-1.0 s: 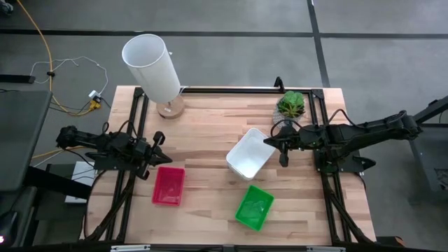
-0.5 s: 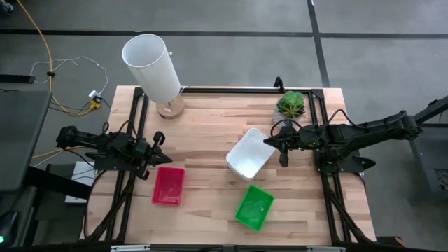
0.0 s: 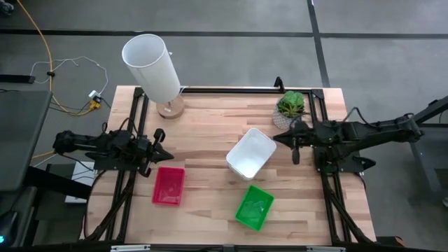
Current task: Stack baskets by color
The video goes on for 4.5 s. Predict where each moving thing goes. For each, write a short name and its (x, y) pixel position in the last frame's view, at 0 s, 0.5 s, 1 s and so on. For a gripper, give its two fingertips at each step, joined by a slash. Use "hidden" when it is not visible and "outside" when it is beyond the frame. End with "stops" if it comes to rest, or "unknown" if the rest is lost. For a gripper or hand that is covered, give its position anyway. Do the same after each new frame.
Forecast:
robot's right gripper: (272, 138)/(272, 138) (282, 141)/(282, 141) (280, 147)/(280, 147) stops

